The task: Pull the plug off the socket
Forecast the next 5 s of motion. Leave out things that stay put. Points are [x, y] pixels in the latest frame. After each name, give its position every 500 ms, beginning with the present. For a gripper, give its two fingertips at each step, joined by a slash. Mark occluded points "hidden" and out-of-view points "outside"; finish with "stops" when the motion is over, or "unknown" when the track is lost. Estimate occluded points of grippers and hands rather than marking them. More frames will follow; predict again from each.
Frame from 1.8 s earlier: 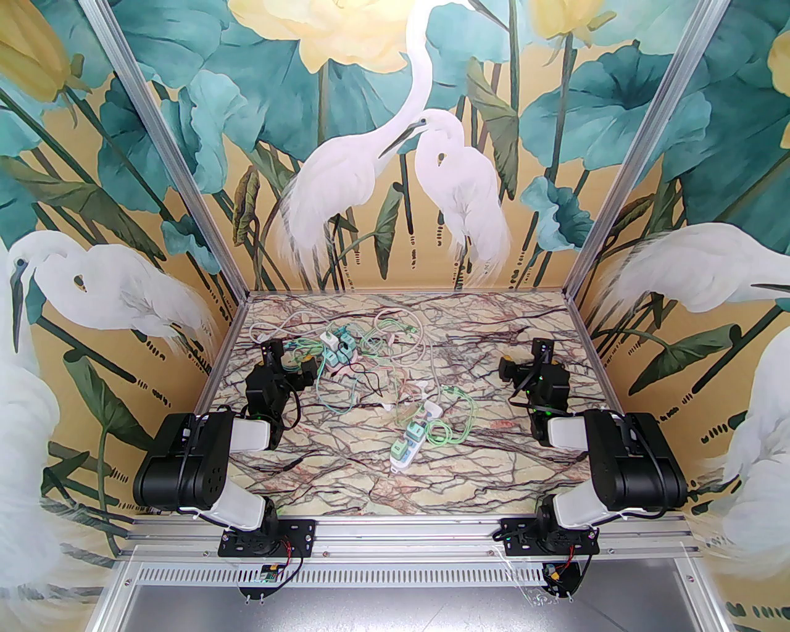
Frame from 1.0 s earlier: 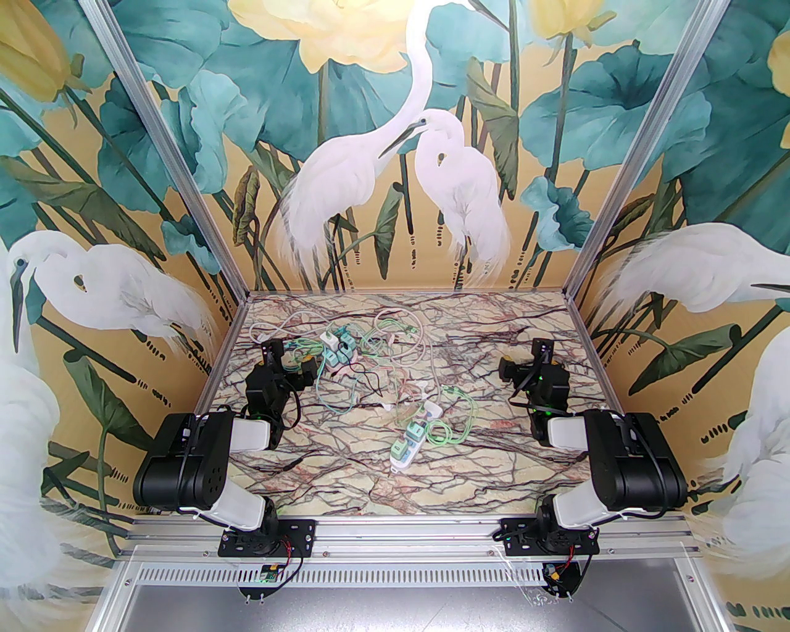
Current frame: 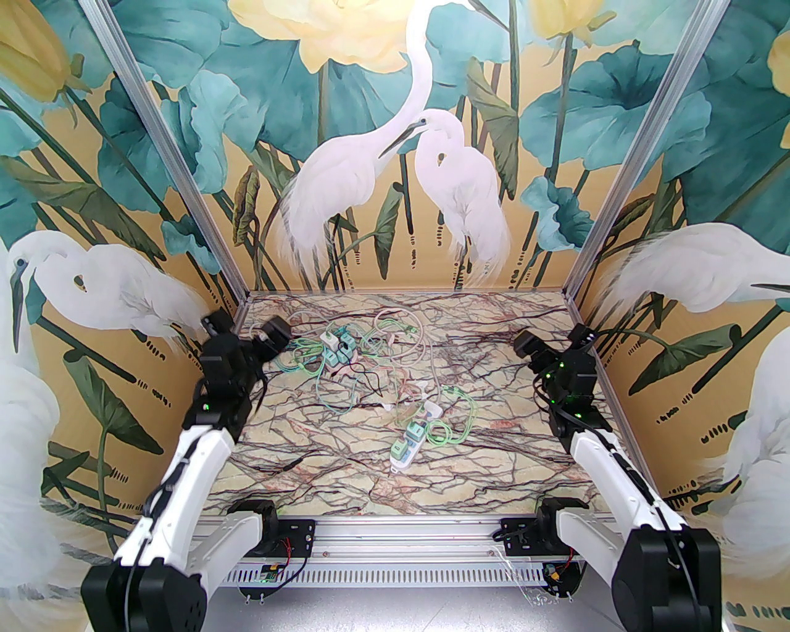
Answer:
white power strip: [413, 441] [413, 441] [413, 441] [413, 441] [418, 439] [423, 437] [427, 435] [428, 433] [427, 431] stops
left gripper: [255, 338]/[280, 330] [321, 388]/[341, 388] [368, 441]/[380, 451] [389, 457]/[398, 471] [397, 453]/[407, 467] [404, 447]/[414, 460] [409, 441]/[420, 454] [412, 439]/[423, 450] [410, 437]/[421, 448] [413, 440]/[425, 451] [402, 436]/[413, 447]
right gripper: [517, 348]/[535, 341] [469, 383]/[481, 372] [446, 404]/[454, 390] [444, 407]/[452, 393] [444, 408]/[451, 394] [443, 410]/[450, 397] [443, 411]/[449, 398] [442, 410]/[448, 397] stops

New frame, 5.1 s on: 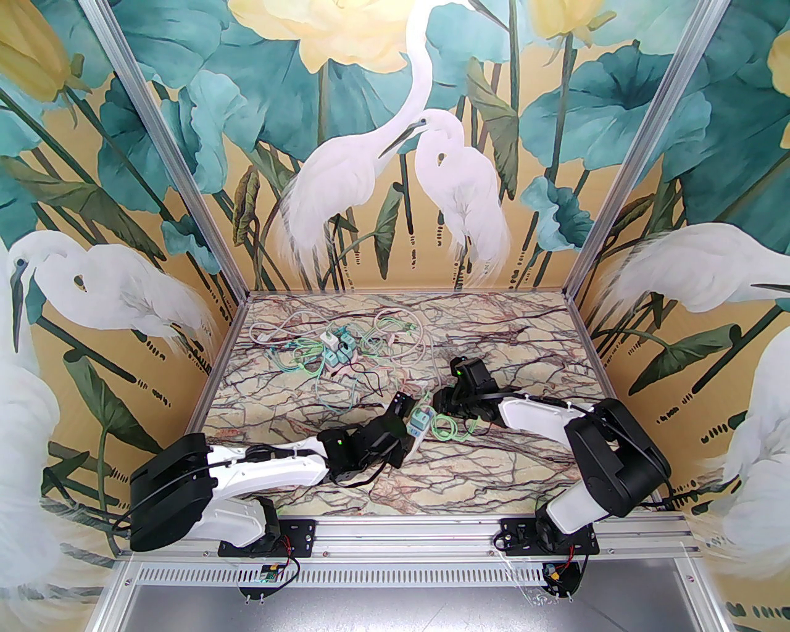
left gripper: [399, 434]/[410, 446] [408, 435]/[420, 446] [408, 435]/[419, 446] [390, 427]/[401, 438] [367, 413]/[378, 422] [363, 410]/[374, 418] [367, 410]/[380, 422] [372, 401]/[381, 415] [393, 422]/[405, 436] [406, 434]/[419, 447] [403, 431]/[415, 443]
right gripper: [436, 406]/[442, 394] [436, 405]/[442, 393] [436, 405]/[442, 393] [437, 400]/[443, 387] [440, 388]/[446, 373] [446, 393]/[452, 376] [436, 410]/[442, 394] [447, 409]/[453, 393] [448, 405]/[454, 389] [446, 402]/[452, 387] [441, 401]/[447, 387]

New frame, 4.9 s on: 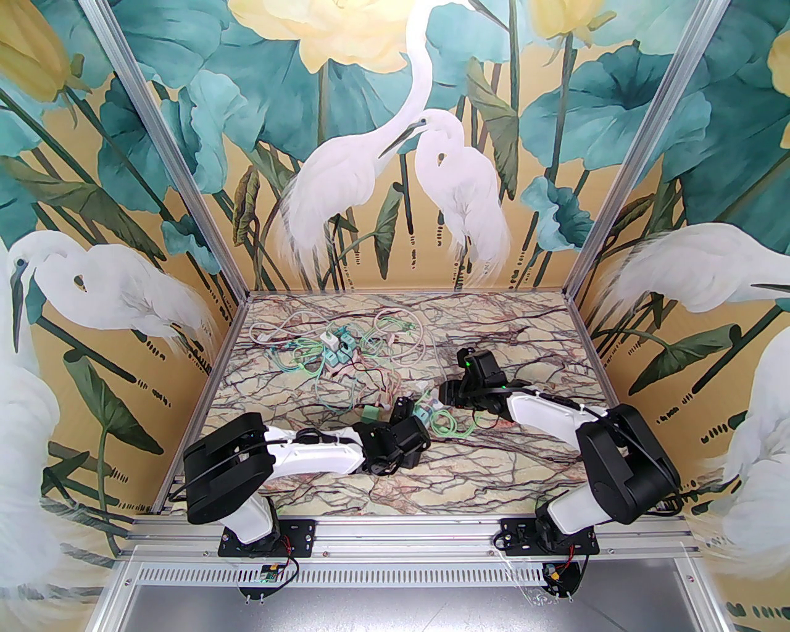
white power strip: [421, 422] [411, 414] [410, 416] [409, 417] [409, 417] [408, 416] [407, 413] [408, 411] [413, 413] [418, 415] [422, 413]
teal plug: [422, 414] [412, 406] [411, 406] [410, 406] hidden hidden hidden [409, 401] [413, 402] [417, 401] [419, 393]
coiled green cable: [451, 418] [445, 415] [446, 410] [447, 405] [447, 405] [447, 403] [447, 401] [447, 400] [451, 400] [453, 400] hidden
left gripper: [406, 432]/[418, 444] [391, 427]/[404, 440] [380, 428]/[391, 441] [368, 428]/[379, 442] [371, 428]/[382, 441] [373, 427]/[384, 441] [375, 427]/[386, 441] [378, 426]/[389, 440] [387, 423]/[396, 436] [394, 420]/[403, 432] [395, 415]/[404, 428]
right gripper: [442, 400]/[448, 386] [434, 404]/[441, 389] [421, 412]/[428, 398] [409, 421]/[416, 407] [405, 419]/[413, 405] [402, 416]/[410, 404] [403, 414]/[411, 402] [406, 412]/[413, 400] [410, 413]/[417, 401] [414, 412]/[421, 400] [416, 405]/[424, 392]

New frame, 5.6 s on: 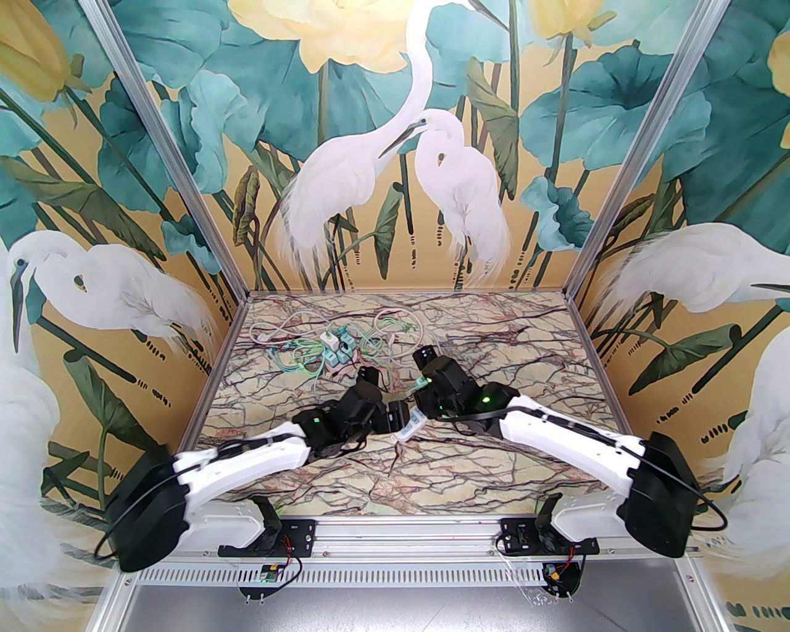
white power strip: [426, 412] [446, 395] [436, 412] [434, 418] [433, 423] [446, 420] [440, 426] [438, 428] [438, 428] [438, 428] [431, 433]
teal plug: [422, 384] [439, 357] [441, 375] [438, 380] [436, 385] [439, 383] [446, 398] [449, 404] [451, 406] [454, 411] hidden
coiled green cable: hidden [464, 397] [457, 409] hidden hidden [464, 414] [461, 421] [459, 423] [457, 421] [454, 417] [443, 418]
left gripper: [396, 410]/[405, 423] [385, 405]/[394, 418] [384, 407]/[393, 421] [384, 407]/[393, 421] [384, 407]/[393, 421] [384, 407]/[393, 421] [393, 411]/[401, 424] [416, 407]/[423, 421] [423, 396]/[431, 409] [415, 383]/[422, 396] [389, 388]/[398, 402]
right gripper: [418, 396]/[427, 383] [436, 369]/[444, 355] [436, 386]/[444, 373] [433, 391]/[442, 378] [431, 396]/[439, 383] [434, 394]/[443, 380] [440, 410]/[448, 396] [442, 416]/[451, 402] [444, 418]/[453, 405] [448, 422]/[457, 409] [419, 430]/[428, 416]

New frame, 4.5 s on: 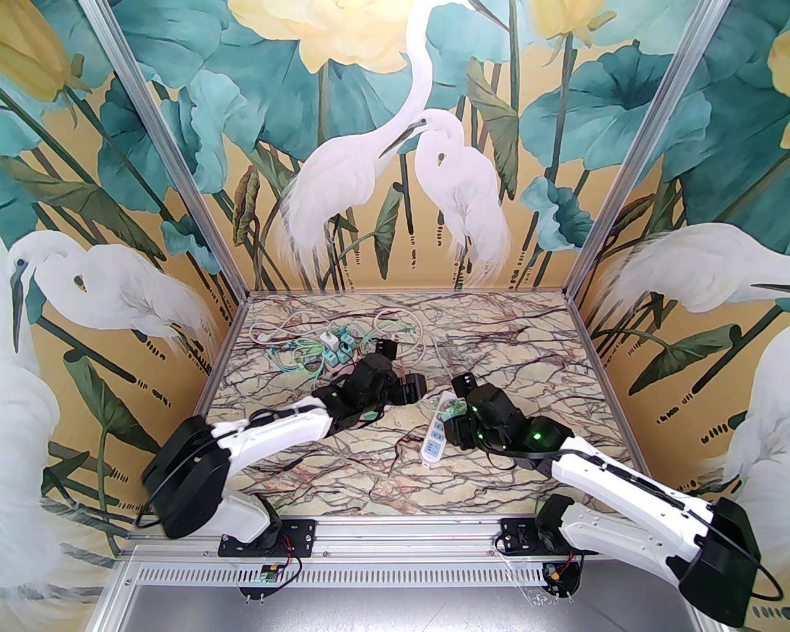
white power strip: [438, 428] [431, 433] [425, 437] stops
teal plug: [454, 411] hidden hidden [396, 422] [396, 422] [396, 422] [396, 422] [396, 422] [396, 422] hidden hidden
white plug: [449, 399] hidden hidden hidden [437, 406] [437, 406] [437, 406] [437, 408] [428, 415] hidden hidden
coiled green cable: [454, 417] [443, 418] [432, 418] [432, 425] [432, 429] [432, 430] [430, 430] [427, 428] [418, 431] [411, 439] [412, 438]
left gripper: [415, 383]/[422, 396] [389, 388]/[398, 402] [363, 394]/[374, 407] [364, 395]/[375, 408] [370, 396]/[380, 410] [384, 400]/[393, 415] [398, 403]/[406, 418] [398, 402]/[406, 416] [391, 402]/[398, 417] [380, 403]/[388, 418] [383, 405]/[391, 420]
right gripper: [448, 422]/[457, 409] [419, 430]/[428, 416] [390, 437]/[399, 423] [387, 439]/[395, 421] [427, 425]/[433, 407] [442, 422]/[447, 405] [435, 433]/[440, 417] [425, 442]/[430, 428] [412, 442]/[417, 430] [387, 439]/[392, 426] [393, 442]/[396, 426]

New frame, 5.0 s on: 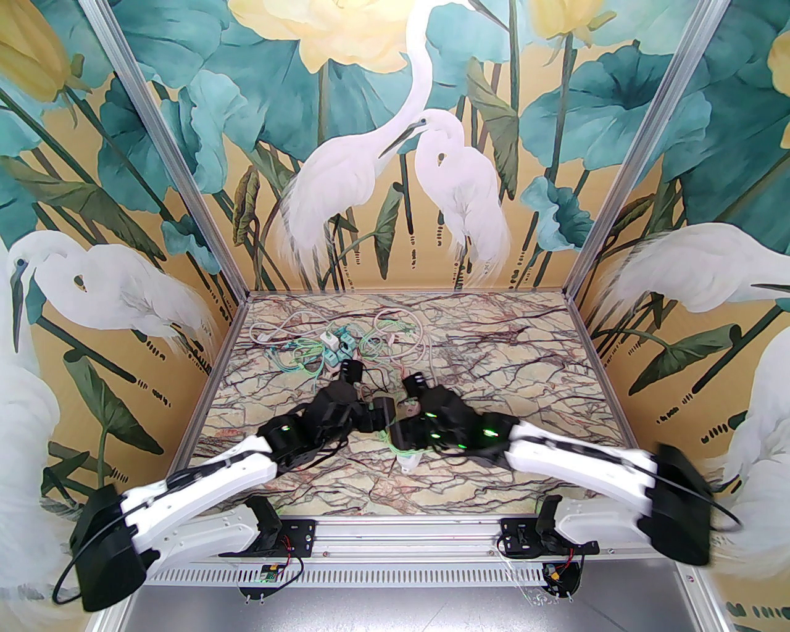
white power strip: [420, 436] [420, 436] [420, 436] [417, 435] [405, 430] stops
left gripper: [383, 405]/[391, 420] [410, 417]/[416, 433] [416, 406]/[418, 422] [418, 405]/[419, 419] [407, 402]/[409, 415] [405, 402]/[408, 414] [407, 400]/[411, 412] [407, 398]/[411, 410] [406, 392]/[410, 404] [404, 388]/[408, 400] [423, 379]/[427, 391]
right gripper: [393, 442]/[396, 426] [446, 436]/[449, 420] [446, 436]/[449, 420] [446, 433]/[450, 417] [437, 424]/[442, 408] [427, 415]/[432, 399] [420, 409]/[425, 395] [414, 405]/[419, 393] [413, 405]/[418, 393] [421, 402]/[426, 388] [461, 395]/[468, 380]

